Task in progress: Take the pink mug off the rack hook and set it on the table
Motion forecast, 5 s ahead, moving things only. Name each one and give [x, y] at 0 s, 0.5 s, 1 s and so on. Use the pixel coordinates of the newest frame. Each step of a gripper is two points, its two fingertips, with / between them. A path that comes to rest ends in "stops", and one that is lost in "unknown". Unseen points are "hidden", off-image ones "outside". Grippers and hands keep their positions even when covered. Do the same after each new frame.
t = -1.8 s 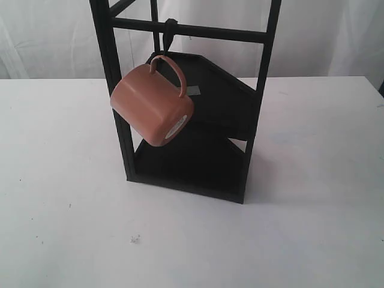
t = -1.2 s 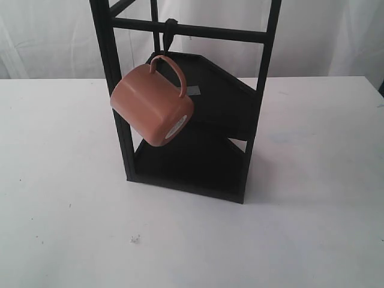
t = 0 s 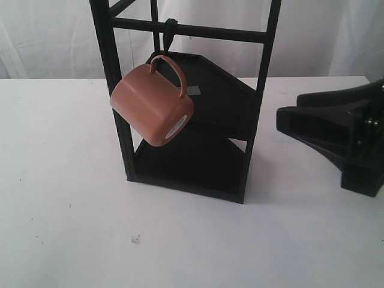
pink mug: [152, 103] [152, 103] [152, 103] [152, 103] [152, 103] [154, 103] [155, 102] [156, 102] [155, 101] [157, 101] [156, 94]
robot's right gripper: [277, 121]/[297, 106] [219, 108]/[244, 81] [180, 106]/[209, 83] [166, 108]/[198, 81] [161, 99]/[194, 76] [160, 95]/[191, 73] [155, 82]/[188, 62] [154, 81]/[188, 62] [155, 89]/[184, 73] [161, 77]/[184, 65] [170, 73]/[178, 69]

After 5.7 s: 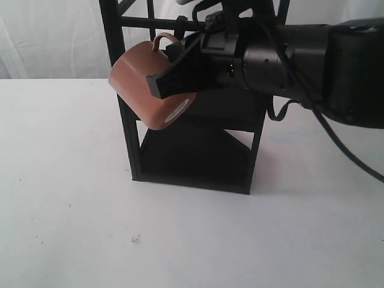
pink mug: [152, 83] [164, 107] [167, 176] [161, 200] [160, 212] [164, 221] [208, 231] [162, 212] [155, 219] [152, 231] [124, 224]
robot's right gripper: [171, 54]/[179, 51] [187, 69]/[195, 66] [189, 137]/[196, 131] [178, 168]/[184, 159] [177, 168]/[184, 160] [182, 182]/[188, 173] [218, 205]/[224, 197] [187, 175]/[194, 167] [182, 198]/[189, 190] [178, 206]/[183, 200] [145, 199]/[150, 193]

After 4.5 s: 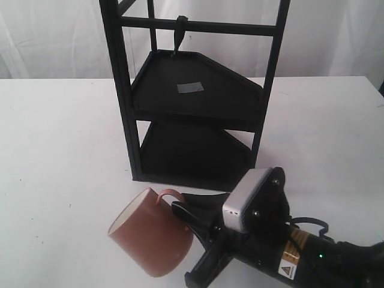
pink mug: [152, 232] [122, 223] [117, 228] [119, 231] [120, 233] stops
robot's right gripper: [176, 206]/[182, 200] [143, 198]/[148, 192] [138, 203]/[143, 197] [150, 201]/[155, 196] [143, 209]/[156, 197] [152, 208]/[168, 196] [159, 202]/[175, 191] [211, 186]/[212, 186] [278, 118]/[278, 118] [292, 181]/[292, 181] [383, 199]/[383, 199]

